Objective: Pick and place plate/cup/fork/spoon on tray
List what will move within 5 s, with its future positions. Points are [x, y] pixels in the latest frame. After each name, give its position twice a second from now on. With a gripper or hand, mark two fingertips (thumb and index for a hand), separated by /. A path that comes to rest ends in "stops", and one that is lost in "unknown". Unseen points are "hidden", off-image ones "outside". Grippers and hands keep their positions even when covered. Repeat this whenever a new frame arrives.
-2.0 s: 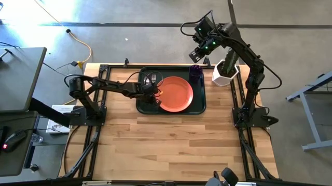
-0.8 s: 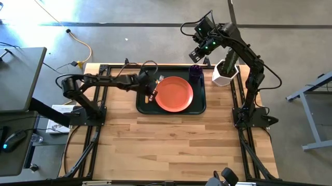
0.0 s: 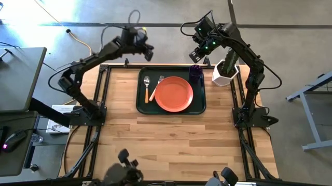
human hand: outside outside [126, 173]/[128, 166] [134, 170]/[134, 162] [143, 175]/[144, 168] [147, 181]/[149, 173] [147, 182]/[150, 175] [147, 182]/[150, 175] [146, 182]/[149, 175] stops
robot's left gripper: [153, 48]/[154, 48] [155, 35]/[156, 37] [154, 28]/[155, 31] [159, 40]/[159, 42] [163, 59]/[164, 61] [167, 70]/[167, 72] [165, 75]/[165, 76] [164, 74]/[164, 75] [163, 76]/[164, 77] [162, 77]/[162, 78] [159, 76]/[159, 76]

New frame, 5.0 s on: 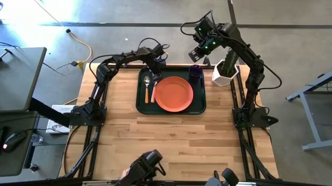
robot's left gripper: [159, 76]/[159, 76] [158, 76]/[158, 76] [157, 75]/[157, 75] [157, 75]/[157, 76] [156, 74]/[156, 75] [152, 73]/[152, 74] [153, 72]/[153, 74] [140, 76]/[141, 77] [134, 87]/[134, 88] [130, 95]/[130, 96] [131, 93]/[132, 95]
robot's right gripper: [196, 55]/[197, 54] [196, 55]/[197, 54] [196, 55]/[197, 54] [196, 55]/[197, 54] [196, 55]/[197, 54] [195, 59]/[196, 58] [188, 69]/[189, 67] [182, 74]/[184, 72] [165, 82]/[166, 80] [160, 87]/[162, 85] [161, 84]/[163, 82]

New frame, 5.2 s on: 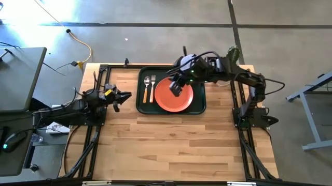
robot's right gripper: [168, 79]/[169, 77] [190, 76]/[191, 73] [212, 71]/[214, 68] [214, 83]/[215, 81] [210, 97]/[211, 95] [208, 102]/[208, 101] [207, 108]/[207, 106] stops

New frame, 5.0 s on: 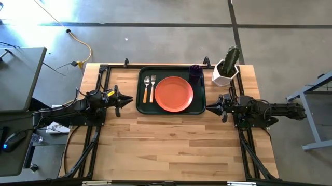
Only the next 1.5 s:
human hand: outside [1, 148]/[9, 141] [1, 141]/[12, 133] [2, 143]/[14, 135]

